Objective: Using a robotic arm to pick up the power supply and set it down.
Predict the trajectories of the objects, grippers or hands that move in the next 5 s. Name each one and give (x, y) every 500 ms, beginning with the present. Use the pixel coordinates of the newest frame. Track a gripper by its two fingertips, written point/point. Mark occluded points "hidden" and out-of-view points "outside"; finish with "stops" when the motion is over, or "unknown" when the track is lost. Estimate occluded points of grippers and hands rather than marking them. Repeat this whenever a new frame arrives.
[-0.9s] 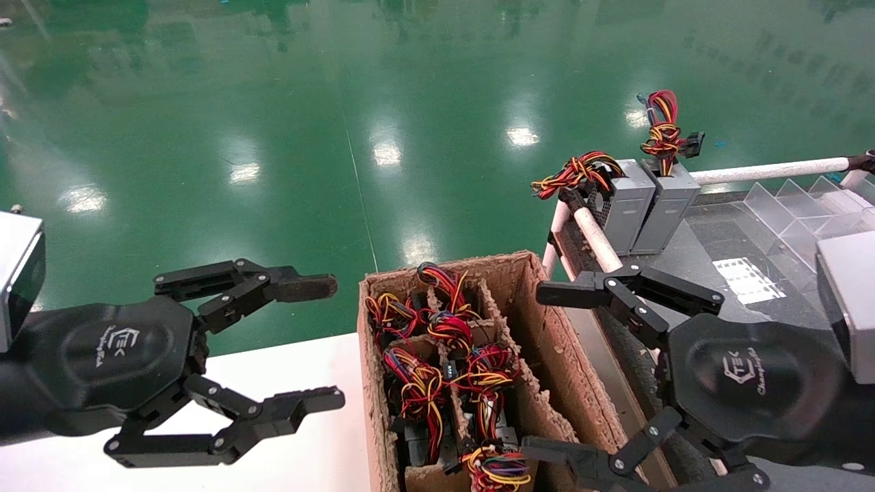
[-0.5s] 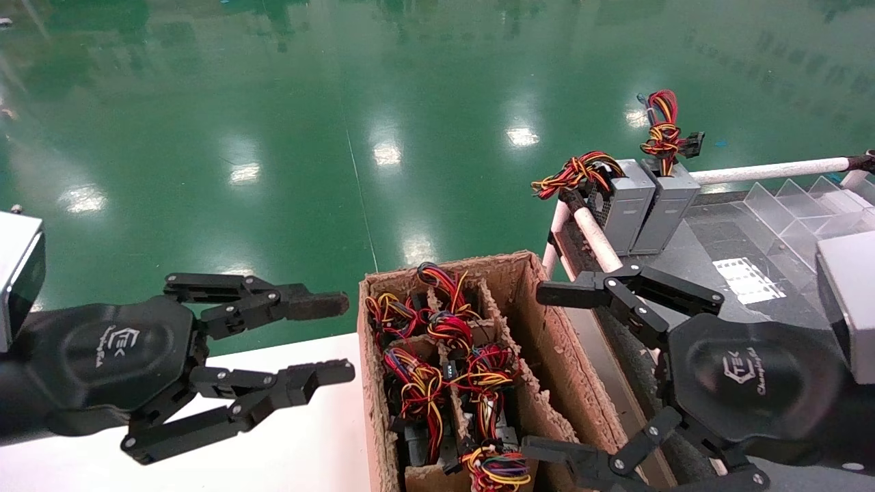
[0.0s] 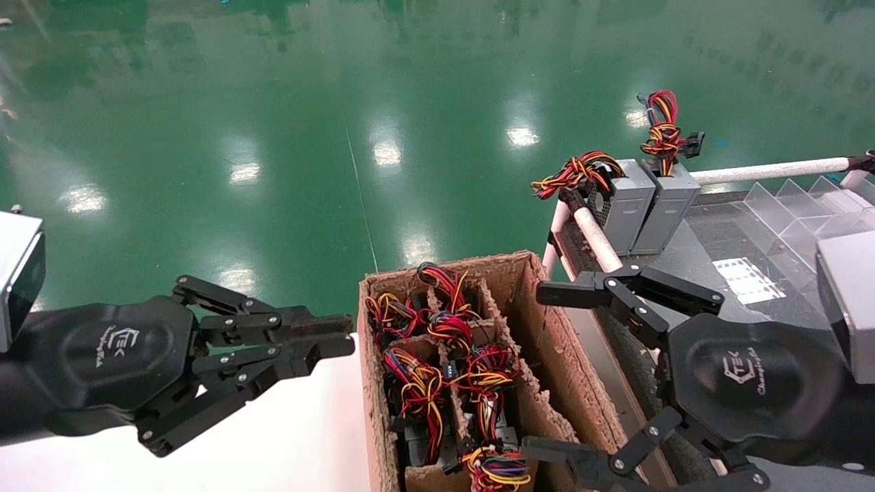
gray power supply with colored cables: (496, 476) (496, 476) (496, 476) (496, 476) (496, 476) (496, 476) (495, 475) (505, 477) (550, 390) (655, 244) (770, 231)
robot's left gripper: (354, 349)/(353, 320) (355, 338)/(354, 330) (354, 349)/(353, 320) (346, 378)/(345, 296) (331, 407)/(331, 278) (325, 415)/(327, 274) stops
robot's right gripper: (528, 444)/(535, 322) (528, 445)/(535, 322) (532, 450)/(541, 339) outside/(534, 443) outside/(524, 444) outside/(509, 446) (500, 488)/(500, 465) (504, 465)/(504, 455) (564, 329)/(565, 320) (726, 131)/(731, 123) (842, 113)/(848, 107)

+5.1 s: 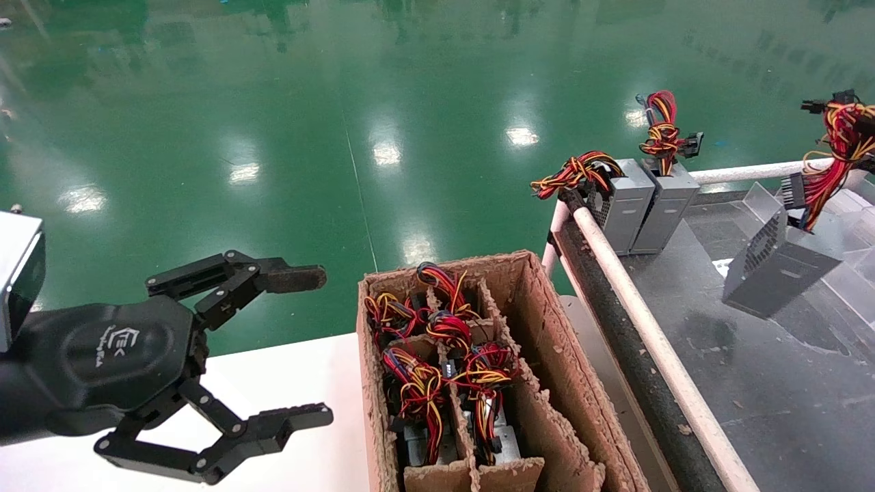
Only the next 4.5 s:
gray power supply with colored cables: (792, 235) (763, 209) (726, 183) (703, 175) (694, 175) (692, 179) stops
robot's right gripper: (847, 119)/(853, 113) (826, 112)/(833, 108) (772, 90)/(778, 85) (708, 88)/(713, 84) (685, 94)/(689, 90) (691, 110)/(699, 102) (693, 109)/(720, 92) (698, 77)/(747, 54) (670, 83)/(725, 47) (612, 148)/(654, 97)

